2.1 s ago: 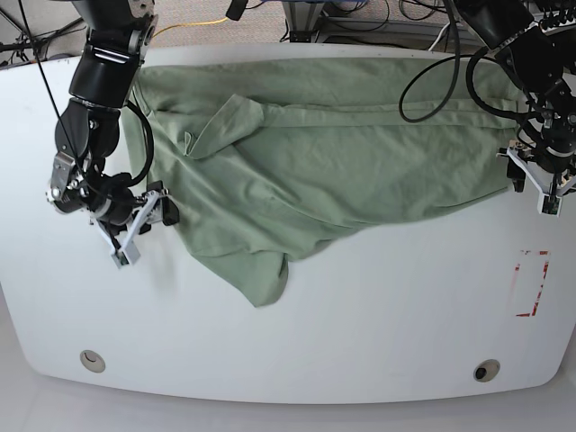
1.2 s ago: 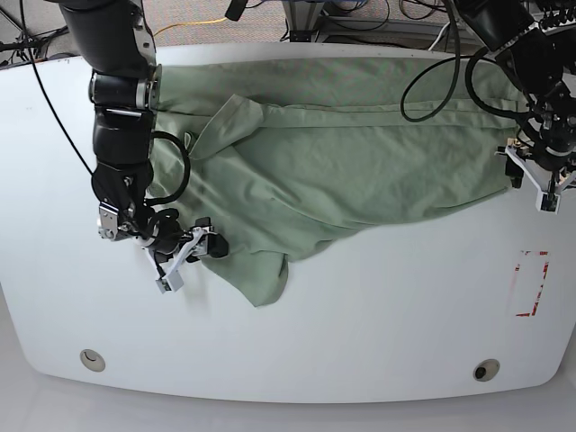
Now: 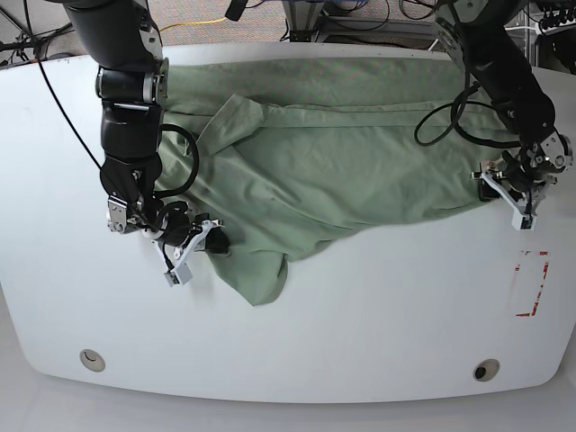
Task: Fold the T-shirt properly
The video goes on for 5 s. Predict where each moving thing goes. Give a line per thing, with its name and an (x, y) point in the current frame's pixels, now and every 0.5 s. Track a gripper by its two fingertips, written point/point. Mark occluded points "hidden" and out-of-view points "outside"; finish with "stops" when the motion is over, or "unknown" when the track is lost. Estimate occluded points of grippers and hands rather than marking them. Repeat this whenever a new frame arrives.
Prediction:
green polo T-shirt: (311, 151) (313, 158) (315, 165) (315, 164) (315, 163) (315, 163) (315, 163) (318, 165) (322, 168) stops
robot's left gripper: (513, 205)/(486, 204) (499, 210)/(497, 210) (516, 224)/(509, 223) (531, 228)/(510, 226) (539, 231)/(508, 235) (527, 228)/(499, 238) (511, 227)/(503, 231) (517, 241)/(516, 241) (528, 249)/(527, 249) (528, 236)/(527, 236) (538, 260)/(537, 260)
robot's right gripper: (223, 248)/(220, 249) (221, 246)/(219, 246) (212, 265)/(210, 266) (210, 252)/(208, 253) (210, 250)/(209, 251) (211, 243)/(209, 244) (210, 242)/(209, 243) (211, 244)/(209, 245) (212, 244)/(210, 245) (202, 261)/(200, 262) (191, 267)/(190, 268)

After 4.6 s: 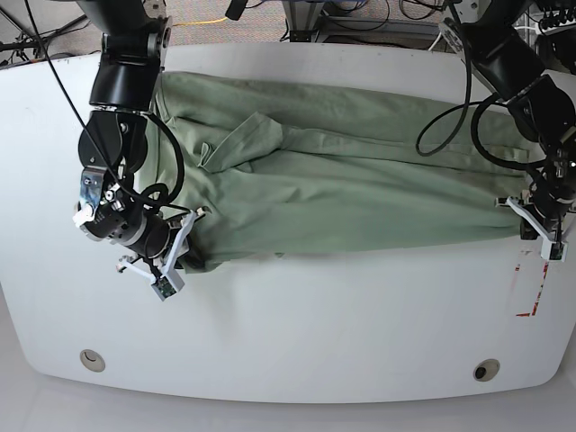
green polo T-shirt: (324, 170) (325, 164) (327, 159) (328, 153) (328, 151) (328, 151) (330, 152) (336, 151) (343, 148) stops
robot's left gripper: (530, 242)/(529, 242) (538, 257)/(537, 257) (541, 236)/(540, 236) (536, 215)/(535, 214) (550, 223)/(522, 218) (513, 246)/(485, 239) (523, 204)/(497, 201) (540, 174)/(514, 172) (541, 164)/(516, 160) stops
robot's right gripper: (199, 265)/(197, 265) (192, 254)/(190, 255) (202, 191)/(200, 192) (204, 145)/(201, 147) (199, 135)/(168, 148) (205, 184)/(189, 189) (174, 173)/(169, 174) (142, 193)/(135, 193) (217, 206)/(185, 216) (247, 220)/(220, 229) (271, 215)/(249, 225)

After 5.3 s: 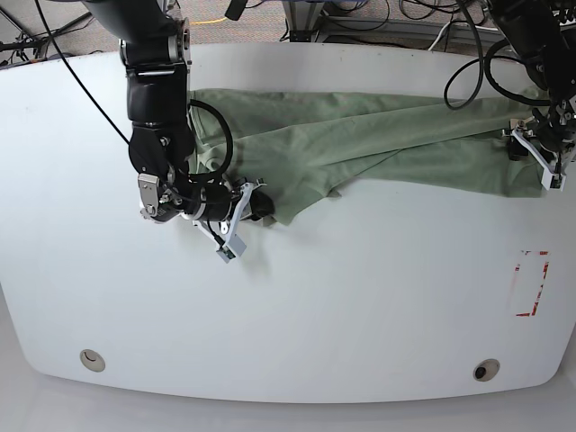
robot's left gripper: (538, 160)/(512, 157) (537, 160)/(512, 157) (536, 160)/(510, 157) (532, 162)/(507, 158) (532, 163)/(506, 159) (544, 156)/(518, 154) (560, 169)/(530, 171) (568, 146)/(540, 151) (555, 139)/(528, 144) (534, 130)/(528, 131) (521, 120)/(516, 120)
robot's right gripper: (271, 213)/(264, 216) (244, 218)/(243, 218) (223, 169)/(222, 169) (205, 154)/(204, 154) (189, 145)/(168, 154) (235, 146)/(214, 157) (255, 143)/(235, 152) (252, 145)/(232, 153) stops

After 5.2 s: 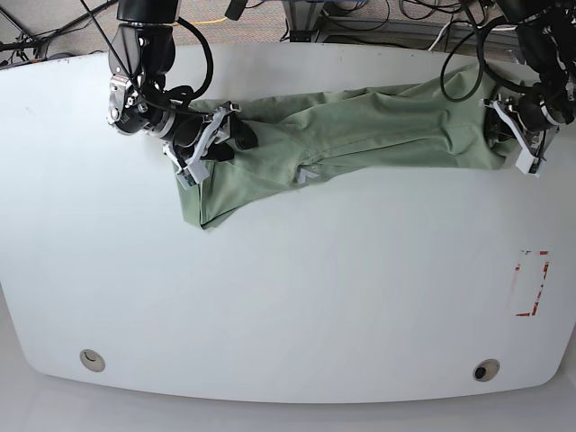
green polo T-shirt: (333, 140) (306, 146) (301, 146) stops
robot's left gripper: (494, 137)/(489, 135) (401, 154)/(396, 150) (363, 168)/(358, 163) (347, 179)/(333, 165) (377, 192)/(361, 178) (398, 161)/(384, 146) (329, 172)/(318, 153) (363, 192)/(351, 174) (379, 158)/(368, 140) (340, 160)/(332, 140) (310, 191)/(300, 170)

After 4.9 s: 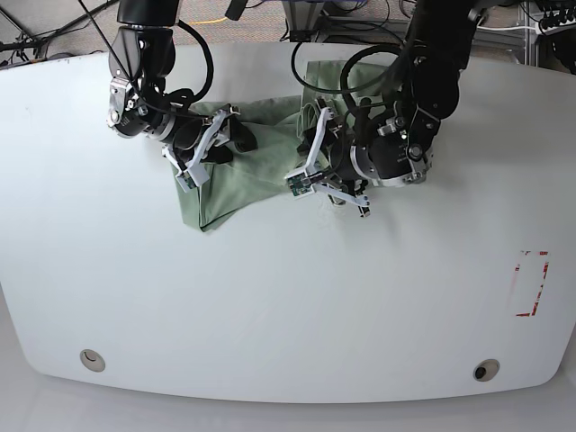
green polo T-shirt: (299, 142) (295, 147) (292, 150) (290, 151) (294, 155) (282, 165) (263, 176) (257, 182) (264, 181) (272, 179) (289, 174)
robot's left gripper: (309, 183)/(300, 162) (377, 192)/(364, 175) (405, 152)/(396, 143) (412, 139)/(403, 131) (408, 154)/(399, 145) (399, 168)/(390, 159) (362, 176)/(354, 168) (325, 183)/(317, 176) (324, 183)/(316, 176) (353, 196)/(344, 190) (398, 213)/(389, 208)
robot's right gripper: (249, 151)/(230, 160) (243, 161)/(222, 169) (203, 203)/(177, 206) (162, 204)/(138, 198) (219, 187)/(193, 187) (211, 176)/(209, 176) (179, 197)/(177, 198) (248, 202)/(246, 204) (300, 187)/(282, 198) (314, 192)/(281, 221) (273, 187)/(238, 214)

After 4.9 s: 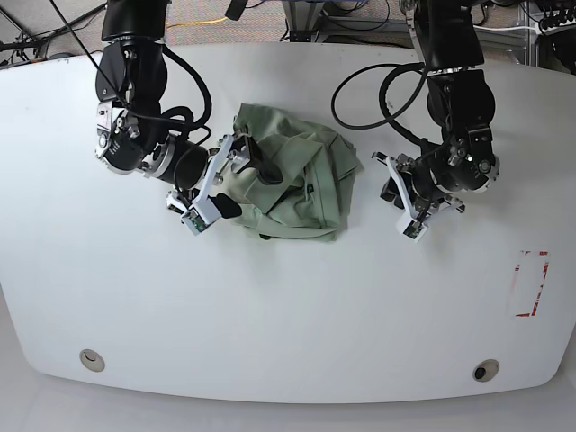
green polo T-shirt: (286, 174) (298, 177) (310, 180) (318, 182) (322, 183) (325, 183) (331, 186) (338, 192) (335, 192) (336, 191) (339, 189)
robot's left gripper: (390, 212)/(381, 206) (425, 223)/(415, 217) (446, 221)/(436, 215) (417, 218)/(407, 210) (362, 204)/(354, 194) (349, 177)/(340, 168) (383, 210)/(375, 202) (436, 255)/(427, 247) (385, 217)/(357, 201) (372, 203)/(343, 193) (381, 206)/(352, 191)
robot's right gripper: (278, 183)/(243, 211) (296, 164)/(264, 187) (352, 154)/(331, 172) (341, 170)/(320, 194) (273, 207)/(252, 222) (268, 208)/(257, 214) (278, 177)/(268, 184) (310, 164)/(299, 172) (274, 197)/(262, 205) (258, 200)/(246, 206) (257, 195)/(246, 201)

